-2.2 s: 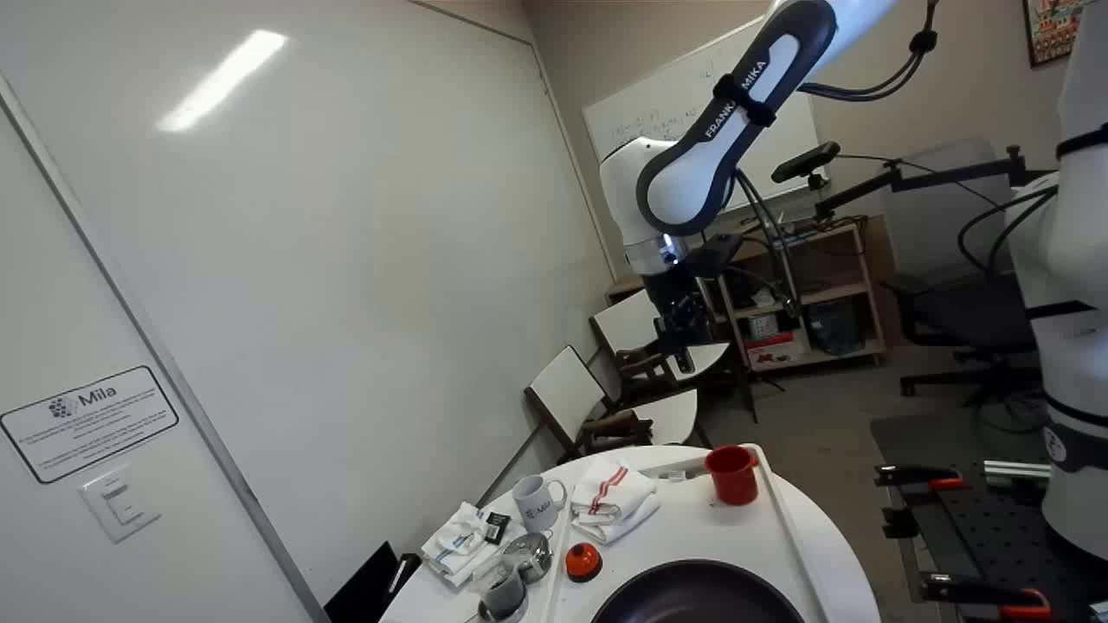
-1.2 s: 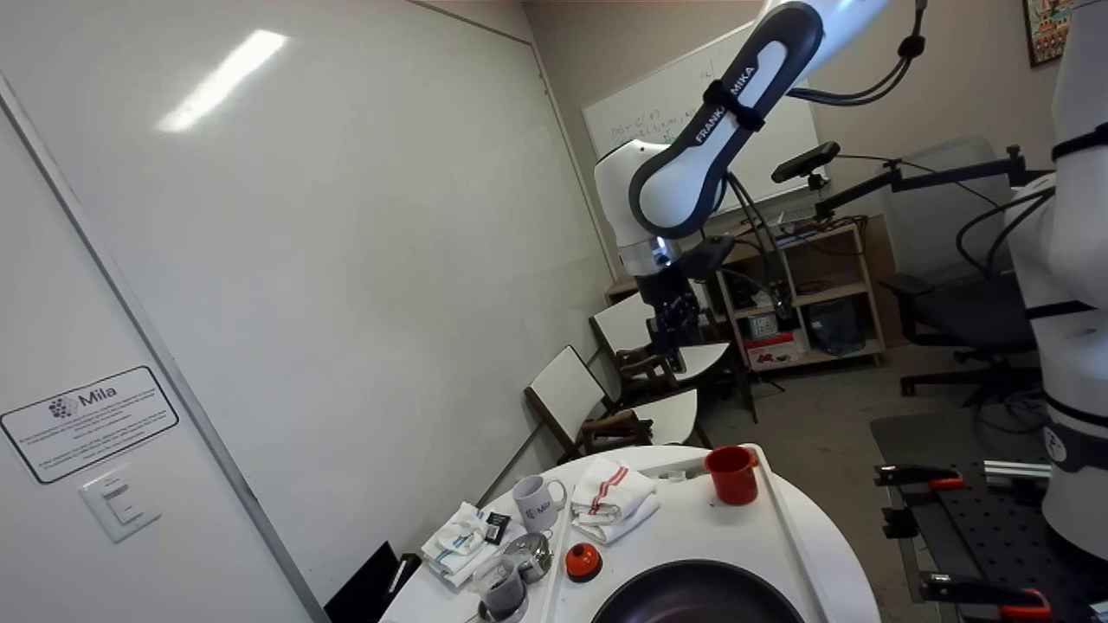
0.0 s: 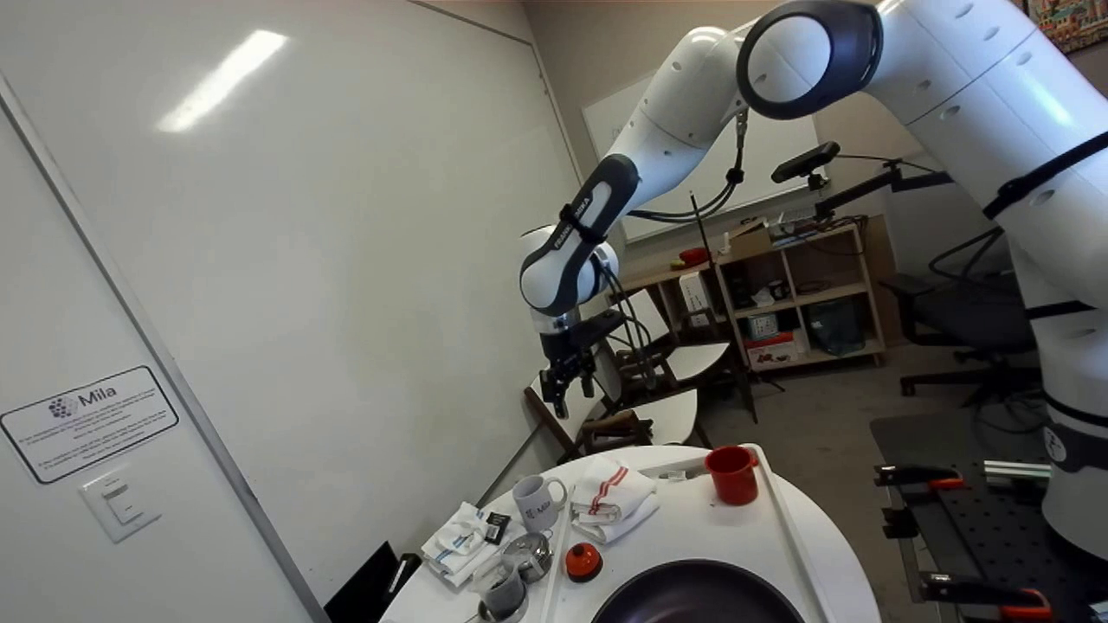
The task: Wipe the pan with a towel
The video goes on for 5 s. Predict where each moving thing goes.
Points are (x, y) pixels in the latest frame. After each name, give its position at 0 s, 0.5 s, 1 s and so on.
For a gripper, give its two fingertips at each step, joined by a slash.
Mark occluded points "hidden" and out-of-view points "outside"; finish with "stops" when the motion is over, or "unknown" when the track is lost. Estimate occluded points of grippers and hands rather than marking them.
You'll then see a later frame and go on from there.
gripper: (589, 396)/(566, 417) (593, 425)/(570, 447) (610, 445)/(588, 468) (615, 462)/(592, 485) (607, 466)/(583, 488) (610, 467)/(586, 489) (626, 475)/(602, 498) (639, 484)/(614, 509) (635, 491)/(619, 506) (627, 493)/(624, 497) (620, 481)/(617, 485)

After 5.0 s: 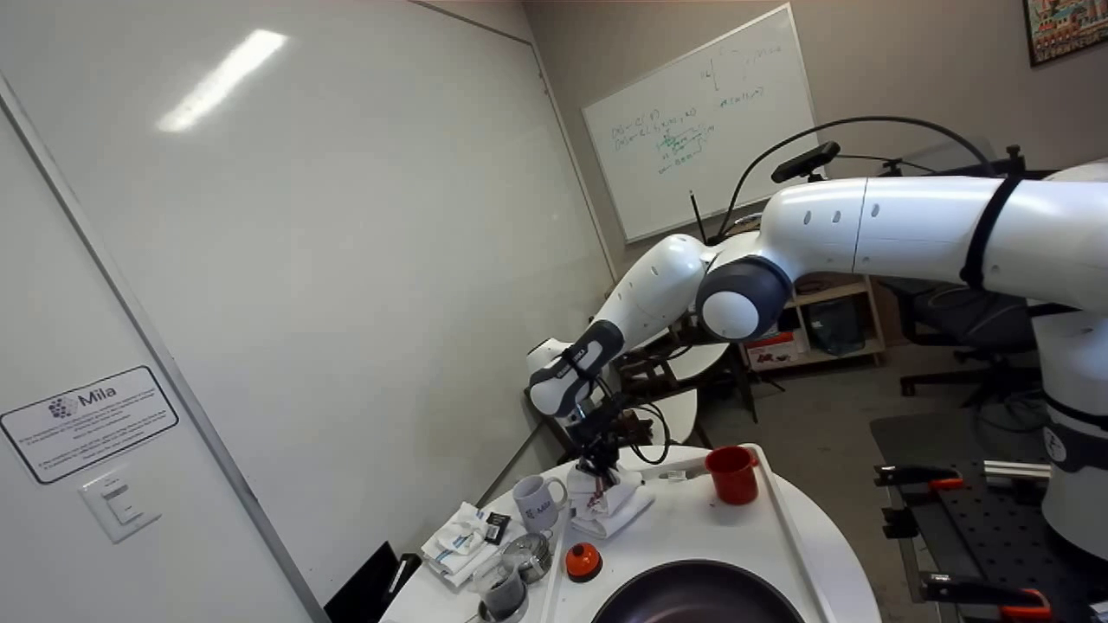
white towel with red stripes: (604, 493) (590, 467) (594, 467) (601, 473) (603, 472) (615, 475) (646, 495) stops
gripper: (620, 481)/(617, 485) (604, 454)/(602, 457) (611, 453)/(609, 457) (620, 460)/(617, 463) (621, 456)/(619, 459) (623, 451)/(620, 456) (626, 456)/(625, 457) (629, 455)/(626, 460) (644, 453)/(631, 474) (662, 465)/(648, 493) (665, 471)/(650, 499)

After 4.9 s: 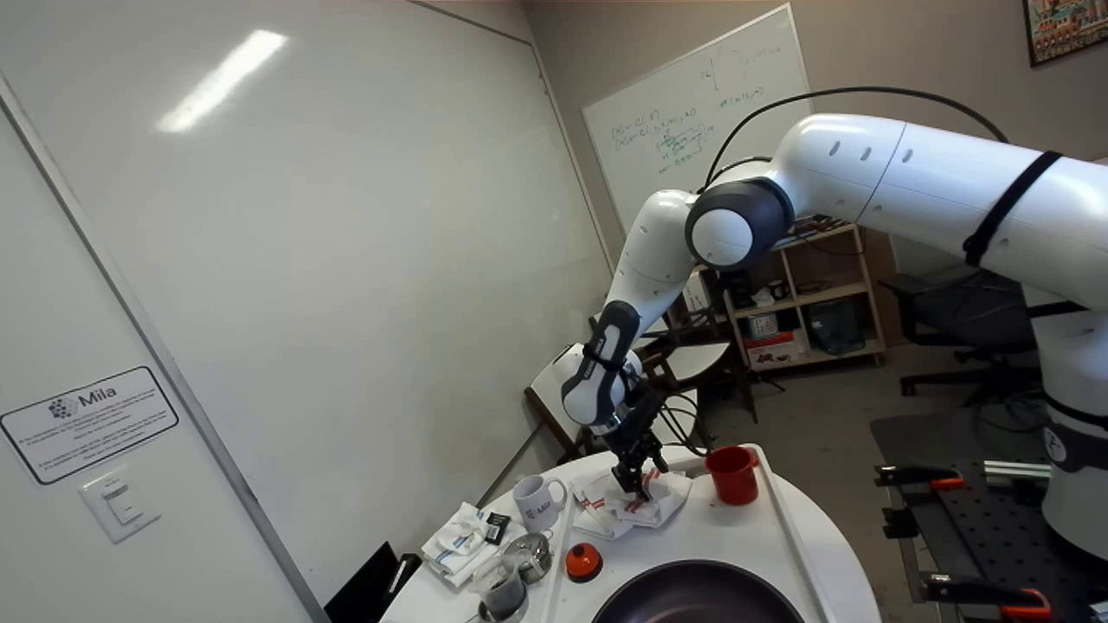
white towel with red stripes: (646, 495) (646, 495) (646, 498) (645, 498) (641, 497) (635, 492) (629, 484) stops
gripper: (665, 470)/(651, 498) (661, 475)/(645, 501) (667, 482)/(650, 509) (666, 488)/(652, 510) (658, 492)/(653, 500) (649, 482)/(647, 487) (641, 464)/(638, 469) (636, 458)/(634, 463) (641, 470)/(639, 475) stops

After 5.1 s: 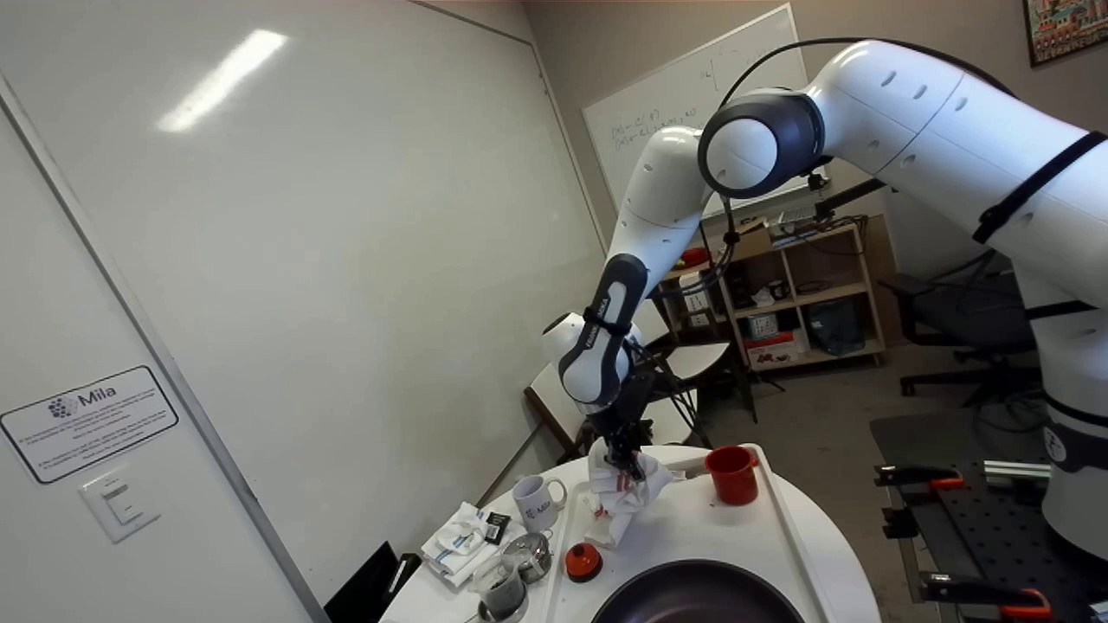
white towel with red stripes: (627, 478) (628, 481) (625, 481) (611, 485) (596, 505) (597, 543) (603, 570) (610, 577) (612, 582) (612, 589) (624, 601)
gripper: (644, 470)/(641, 476) (643, 471)/(642, 475) (643, 471)/(641, 475) (625, 467)/(624, 471) (605, 489)/(604, 494) (609, 529)/(609, 535) (612, 551)/(612, 557) (623, 558)/(623, 564) (623, 558)/(623, 564) (621, 566)/(622, 573) (635, 587)/(637, 594)

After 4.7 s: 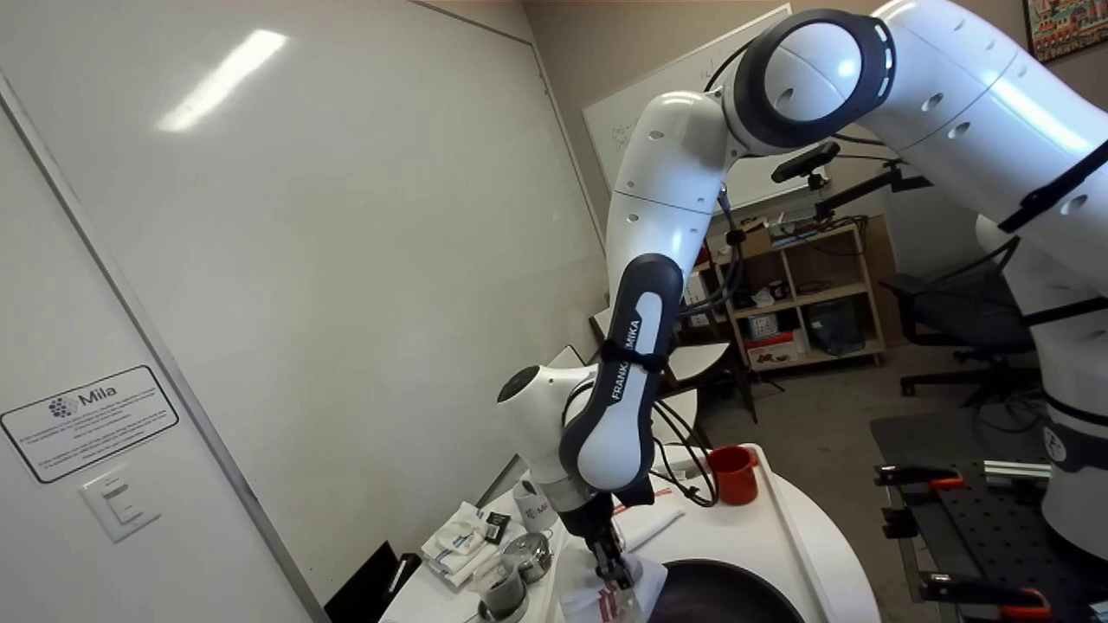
white towel with red stripes: (613, 592) (634, 608) (657, 620) (672, 621) hidden hidden hidden hidden (712, 620) (715, 618) hidden
gripper: (624, 576)/(625, 583) (649, 598)/(651, 606) outside outside outside outside outside outside outside outside outside

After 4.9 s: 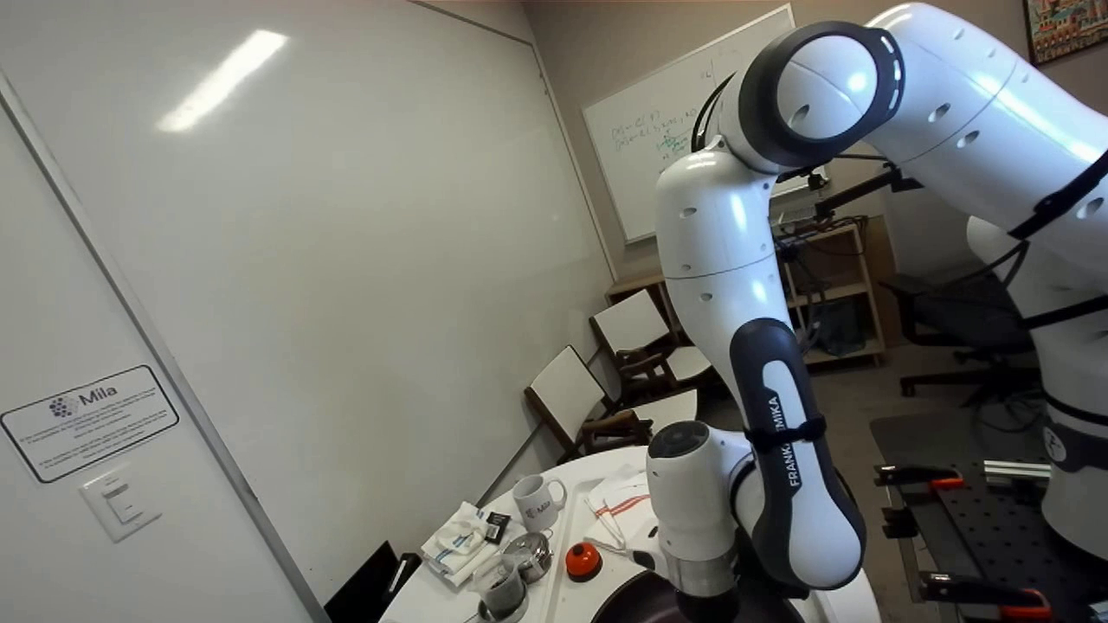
white towel with red stripes: hidden (692, 621) (697, 617) (683, 614) hidden hidden hidden hidden (620, 621) (625, 620) (635, 618)
gripper: outside outside (720, 621)/outside (706, 608)/(708, 616) outside outside outside outside outside outside outside

